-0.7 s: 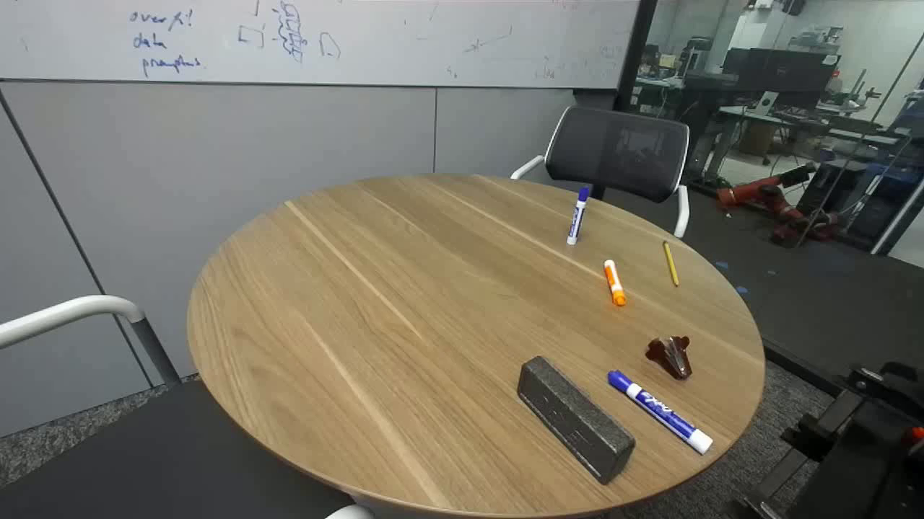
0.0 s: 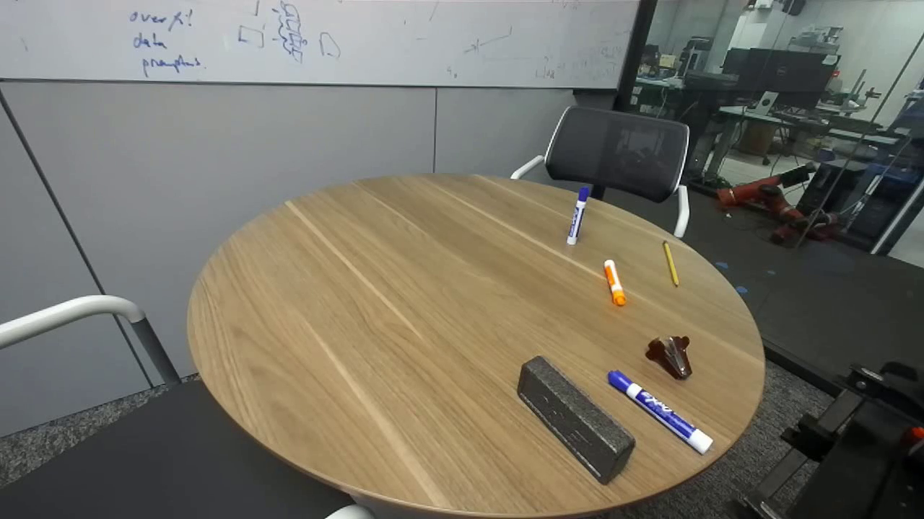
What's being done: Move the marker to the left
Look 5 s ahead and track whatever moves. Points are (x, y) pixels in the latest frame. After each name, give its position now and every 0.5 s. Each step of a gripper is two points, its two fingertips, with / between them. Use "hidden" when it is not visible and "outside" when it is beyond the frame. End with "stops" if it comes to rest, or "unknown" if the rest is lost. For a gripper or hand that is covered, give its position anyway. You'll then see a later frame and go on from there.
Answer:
blue Expo marker: (577, 216) (577, 216) (577, 216) (577, 216) (577, 216) (577, 216) (577, 216) (577, 216) (578, 215) (574, 204) (554, 194)
gripper: outside outside outside (822, 67)/(788, 67) (717, 107)/(670, 108) (664, 146)/(615, 147) (633, 184)/(586, 185) (614, 204)/(569, 203) (597, 212)/(571, 211) (583, 199)/(574, 199) (566, 158)/(556, 157)

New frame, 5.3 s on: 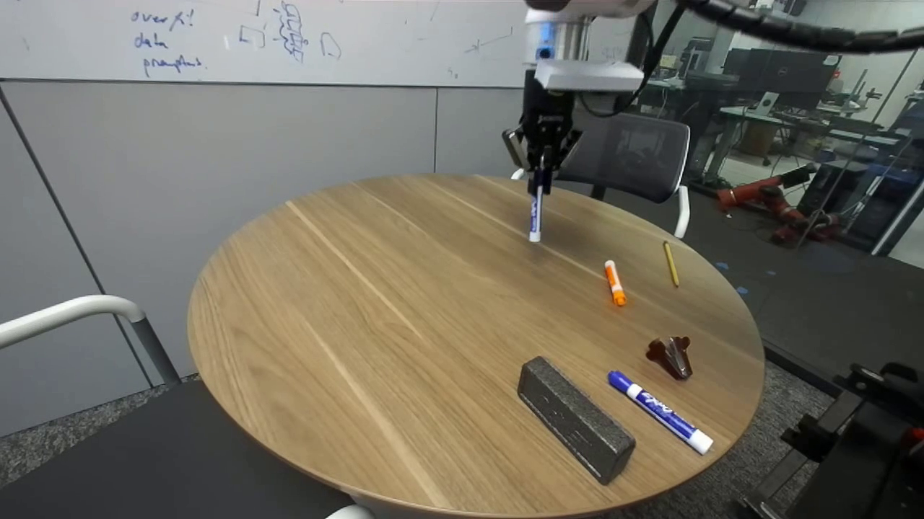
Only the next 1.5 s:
blue Expo marker: (537, 206) (506, 275) (496, 276) (506, 289)
gripper: (544, 196)/(534, 197) (500, 268)/(490, 272) (489, 262)/(480, 265) (502, 281)/(493, 285)

